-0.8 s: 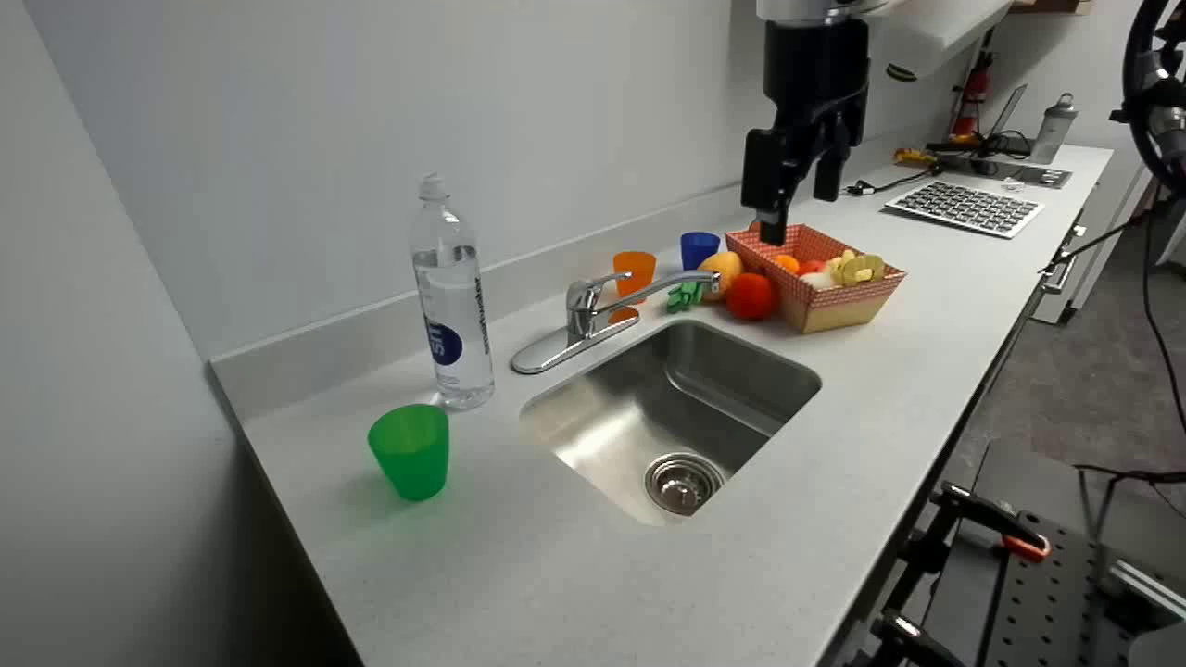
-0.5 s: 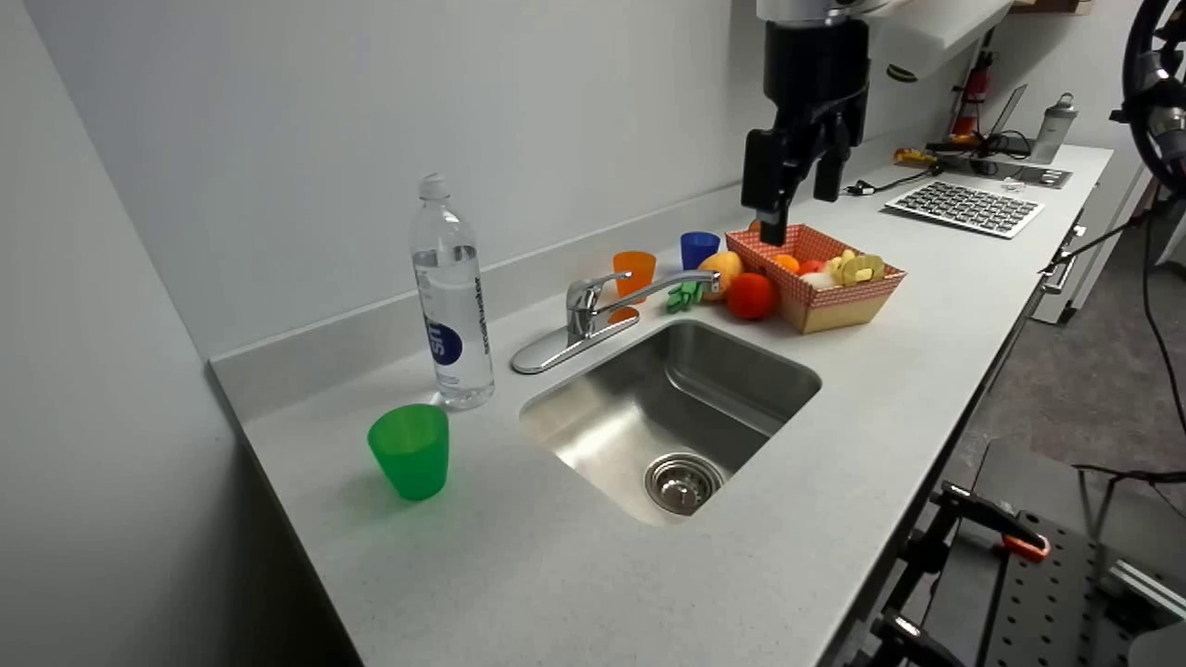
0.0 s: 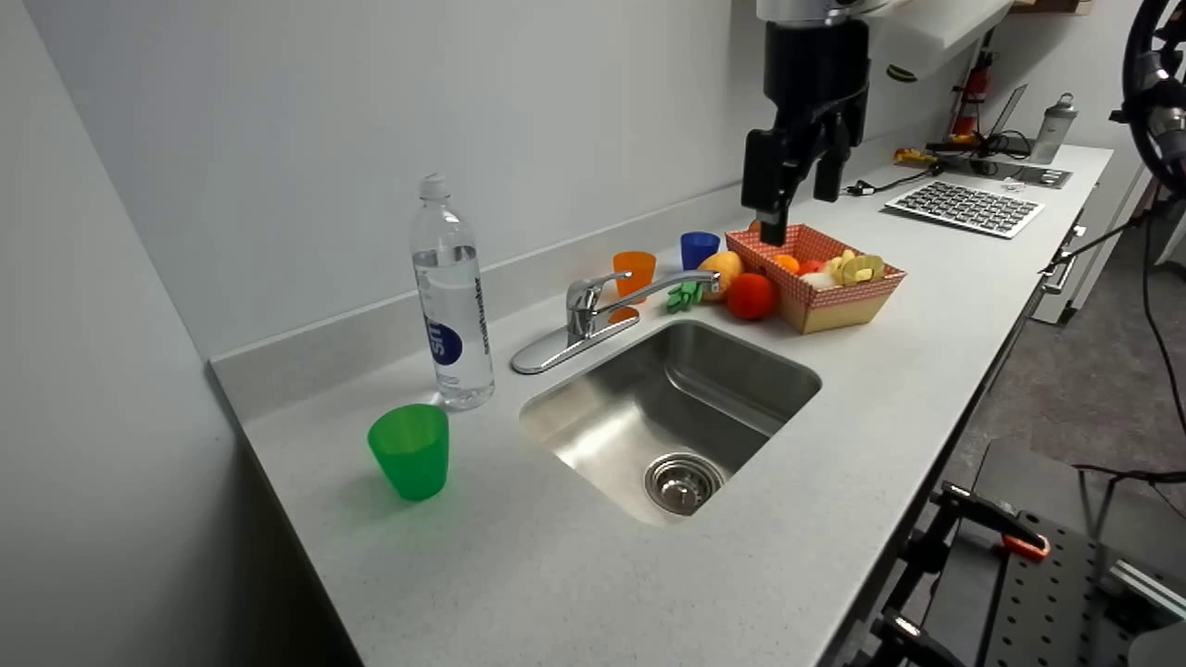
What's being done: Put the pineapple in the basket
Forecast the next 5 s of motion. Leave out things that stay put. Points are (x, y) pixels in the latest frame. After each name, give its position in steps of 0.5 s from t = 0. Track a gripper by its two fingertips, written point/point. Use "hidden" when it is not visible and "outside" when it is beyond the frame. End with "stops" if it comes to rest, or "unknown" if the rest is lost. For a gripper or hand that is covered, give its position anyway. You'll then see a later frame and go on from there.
gripper: (823, 197)/(775, 238) (825, 202)/(776, 242) (815, 216)/(761, 247) (793, 224)/(738, 246) (784, 225)/(727, 244) (782, 224)/(726, 242) (772, 220)/(712, 228) (762, 224)/(708, 224) (739, 248)/(694, 243) (729, 262)/(692, 257) (729, 267)/(698, 263)

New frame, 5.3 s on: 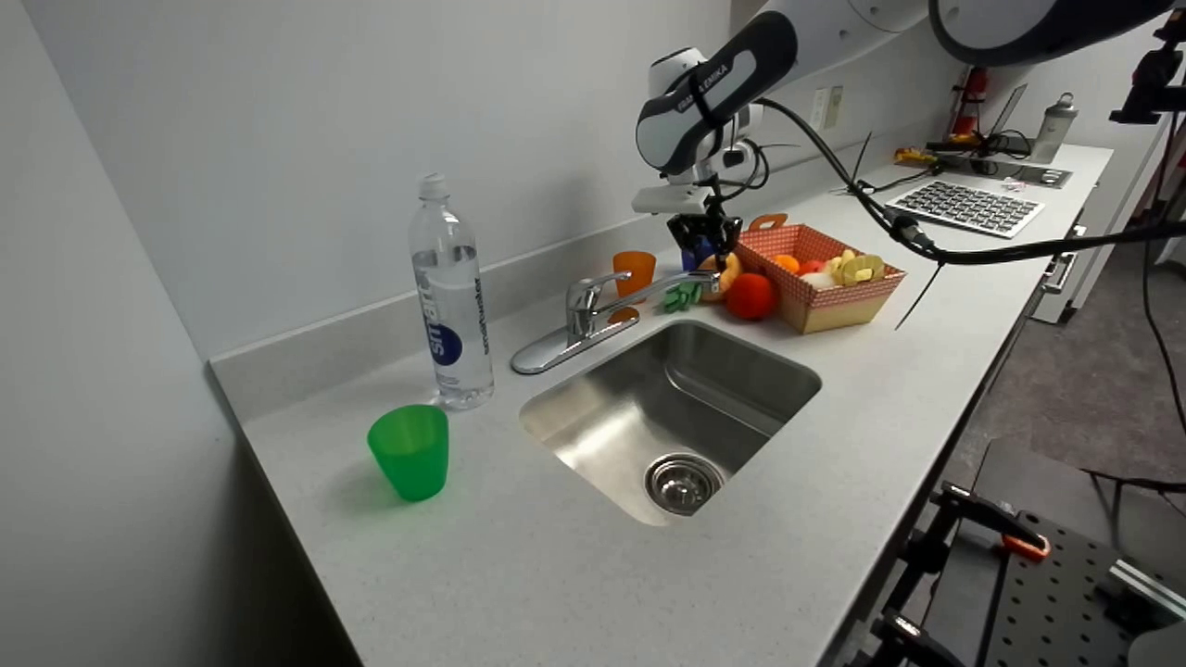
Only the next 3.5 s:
plush toy pineapple: (708, 280) (707, 242) (706, 203) (740, 198) (774, 204) (786, 225) (790, 243) (799, 254)
gripper: (724, 269)/(704, 267) (707, 237)/(702, 236) (709, 189)/(704, 189) (744, 173)/(739, 173) (781, 189)/(776, 189) (793, 213)/(786, 212) (808, 215)/(771, 214) (810, 199)/(758, 197)

